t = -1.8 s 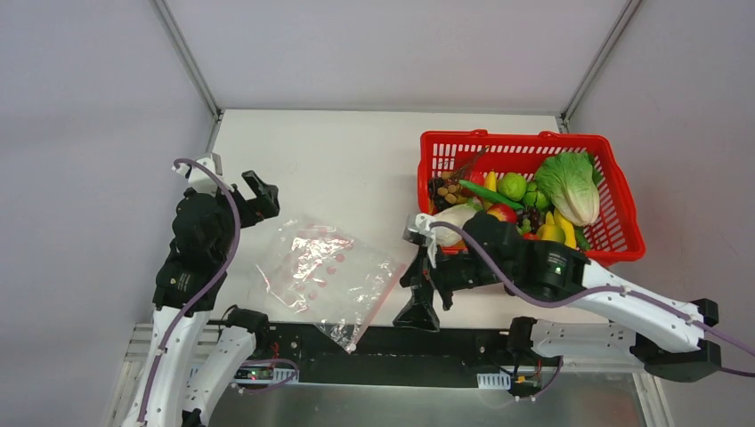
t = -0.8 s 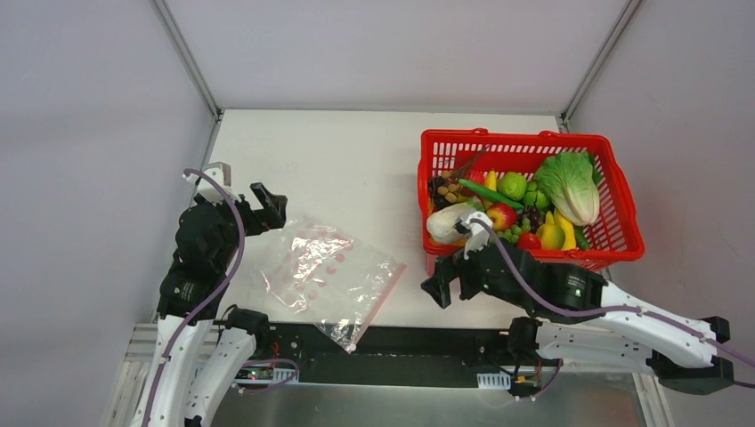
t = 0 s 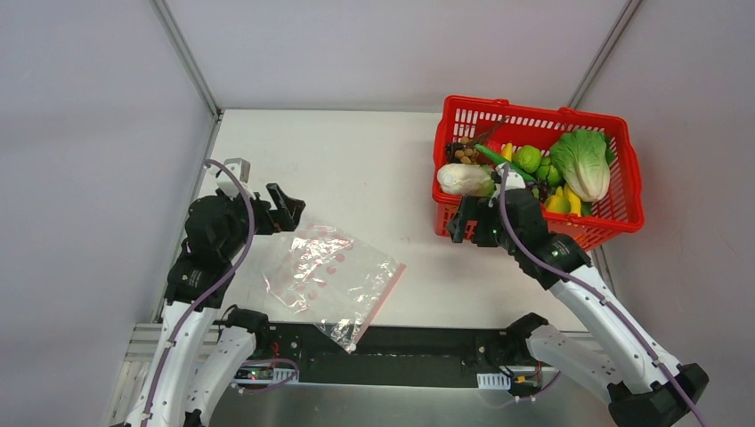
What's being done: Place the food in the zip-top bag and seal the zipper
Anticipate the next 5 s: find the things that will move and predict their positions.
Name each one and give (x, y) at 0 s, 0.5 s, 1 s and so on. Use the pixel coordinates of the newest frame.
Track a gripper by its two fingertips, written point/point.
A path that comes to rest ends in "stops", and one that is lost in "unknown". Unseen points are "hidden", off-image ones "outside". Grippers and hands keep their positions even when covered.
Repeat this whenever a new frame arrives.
clear zip-top bag with pink zipper: (327, 280) (327, 280) (327, 280) (327, 280) (327, 281) (326, 282) (323, 269) (322, 262) stops
robot's left gripper: (272, 201)/(304, 200) (327, 234)/(353, 246) (365, 285)/(385, 301) (373, 294)/(387, 305) (382, 299)/(383, 301) (379, 296)/(379, 296) (368, 261)/(368, 261) (366, 256)/(366, 256) (367, 255)/(367, 255) (366, 253)/(366, 253) (363, 255)/(370, 257)
robot's right gripper: (447, 226)/(480, 227) (424, 242)/(446, 236) (436, 224)/(457, 221) (451, 214)/(470, 216) (451, 212)/(470, 215) (445, 216)/(460, 217) (418, 235)/(427, 233) (382, 253)/(390, 252) (370, 245)/(377, 245) (371, 245)/(371, 245) (369, 246)/(369, 246)

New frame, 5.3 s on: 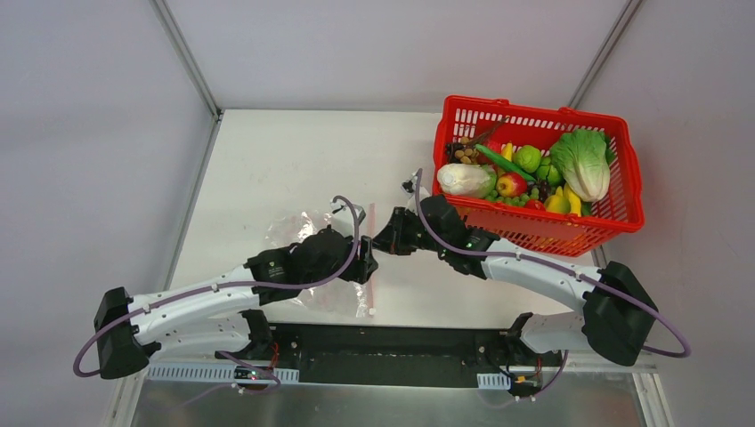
clear zip-top bag with pink zipper: (320, 262) (323, 258) (328, 256) (328, 253) (329, 252) (329, 249) (325, 244) (323, 238) stops
robot's left gripper: (361, 256)/(378, 263) (357, 253)/(374, 260) (357, 252)/(372, 258) (357, 252)/(369, 257) (361, 257)/(363, 258) (361, 256)/(361, 256) (321, 240)/(321, 240) (342, 239)/(342, 239) (348, 238)/(348, 238) stops
robot's right gripper: (370, 244)/(370, 244) (370, 242)/(370, 242) (373, 242)/(373, 242) (370, 241)/(370, 241) (370, 240)/(370, 240) (370, 240)/(370, 240) (390, 249)/(390, 249) (377, 241)/(390, 240) (410, 175)/(439, 172) (457, 156)/(489, 168) (447, 163)/(478, 176)

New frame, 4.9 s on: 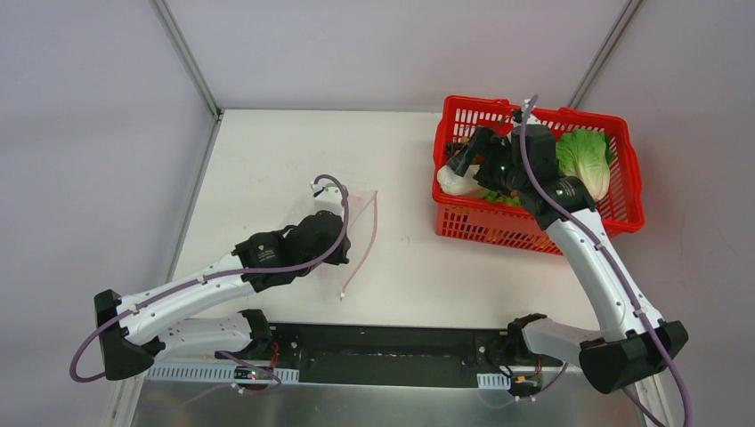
long pale napa cabbage: (471, 180) (471, 180) (472, 180) (474, 177) (471, 171) (465, 152) (415, 186) (399, 202) (393, 210) (386, 223) (385, 232)
robot's left gripper: (350, 241)/(350, 241) (350, 241)/(350, 241) (350, 242)/(350, 242) (350, 242)/(350, 242) (351, 242)/(351, 242) (351, 241)/(351, 241) (350, 239)/(350, 239) (349, 234)/(349, 234) (349, 230)/(349, 230) (338, 225)/(338, 225) (327, 225)/(327, 225)
robot's right gripper: (449, 163)/(479, 175) (441, 172)/(477, 179) (454, 171)/(475, 175) (464, 167)/(488, 170) (460, 169)/(483, 171) (485, 164)/(502, 160) (440, 201)/(450, 193) (447, 215)/(450, 204) (431, 222)/(436, 215) (430, 231)/(434, 222) (427, 239)/(432, 229)

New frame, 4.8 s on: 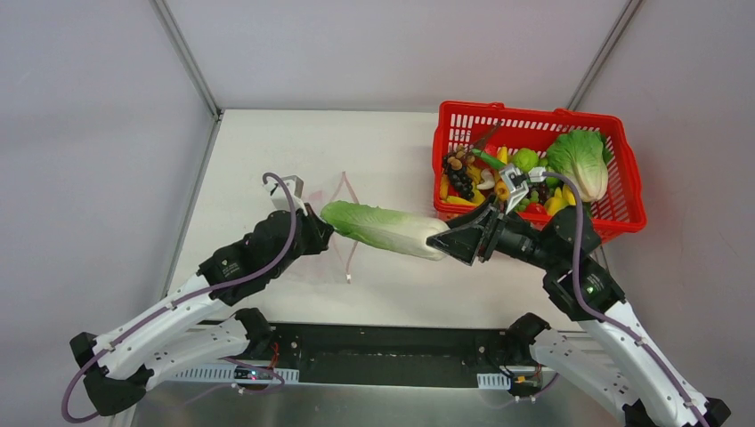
clear zip-top bag with pink zipper: (313, 232) (315, 233) (329, 234) (337, 229) (346, 226) (355, 225) (356, 228) (356, 229) (345, 230) stops
long pale napa cabbage: (385, 229) (386, 240) (378, 236) (374, 234) (370, 232) (364, 232) (356, 242) (352, 242) (348, 238) (340, 245) (339, 249)
robot's left gripper: (332, 225)/(332, 225) (321, 224)/(321, 224) (347, 230)/(347, 230) (343, 224)/(343, 224) (354, 220)/(354, 220) (361, 216)/(361, 216) (367, 216)/(367, 216) (371, 216)/(371, 216) (354, 221)/(354, 221) (363, 223)/(363, 223) (362, 220)/(362, 220)
robot's right gripper: (427, 237)/(432, 228) (423, 244)/(428, 234) (411, 233)/(417, 225) (409, 235)/(415, 226) (401, 234)/(407, 222) (391, 236)/(398, 222) (379, 241)/(386, 227) (370, 241)/(377, 226) (377, 233)/(382, 221) (366, 240)/(370, 230) (362, 250)/(367, 236)

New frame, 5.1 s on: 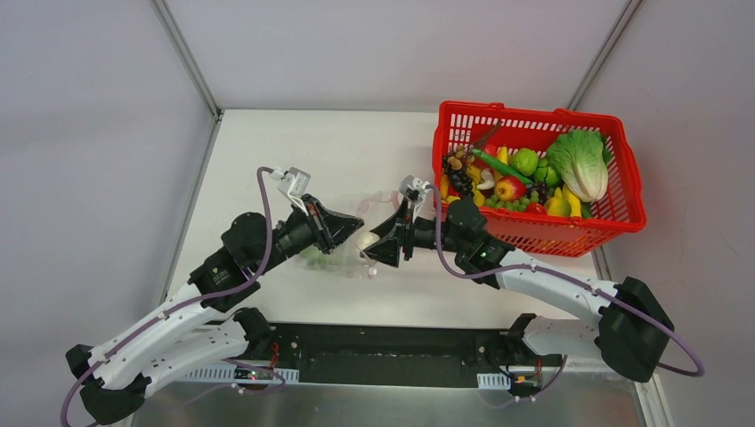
clear zip-top bag with pink zipper: (347, 235) (343, 241) (341, 249) stops
green cucumber: (500, 166) (500, 166) (500, 166) (500, 166) hidden (500, 166) (500, 166) (500, 166) (500, 166) (499, 163) (496, 150)
robot's left gripper: (362, 220)/(362, 220) (359, 223)/(359, 223) (358, 235)/(358, 235) (360, 239)/(360, 239) (360, 240)/(360, 240) (358, 242)/(358, 242) stops
robot's right gripper: (362, 252)/(367, 237) (362, 253)/(369, 233) (366, 257)/(372, 237) (395, 207)/(414, 190) (506, 141)/(536, 154) (485, 154)/(509, 169) (483, 142)/(504, 159) (475, 159)/(500, 156) (473, 159)/(489, 150) (480, 155)/(484, 152) (486, 137)/(491, 134)

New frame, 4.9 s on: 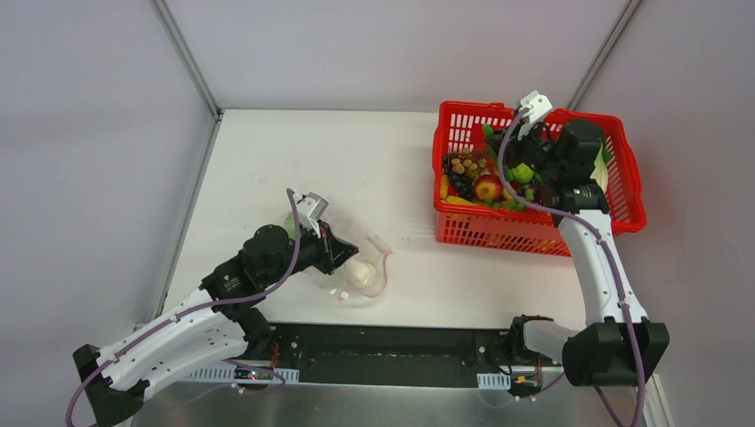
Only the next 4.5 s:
green cucumber: (498, 151) (483, 145) (471, 155) (428, 202) (374, 241) (339, 228) (337, 231) (334, 228) stops
robot's left gripper: (358, 247)/(358, 247) (357, 246)/(357, 246) (356, 242)/(356, 242) (345, 223)/(345, 223) (344, 219)/(344, 219) (339, 219)/(339, 219) (339, 218)/(339, 218) (341, 225)/(341, 225) (343, 232)/(343, 232) (342, 234)/(342, 234)
robot's right gripper: (487, 137)/(492, 133) (483, 136)/(488, 131) (486, 154)/(490, 147) (457, 193)/(457, 186) (387, 235)/(387, 228) (362, 240)/(363, 211) (378, 234)/(385, 199) (469, 115)/(500, 117) (515, 142)/(542, 157) (495, 136)/(513, 154)

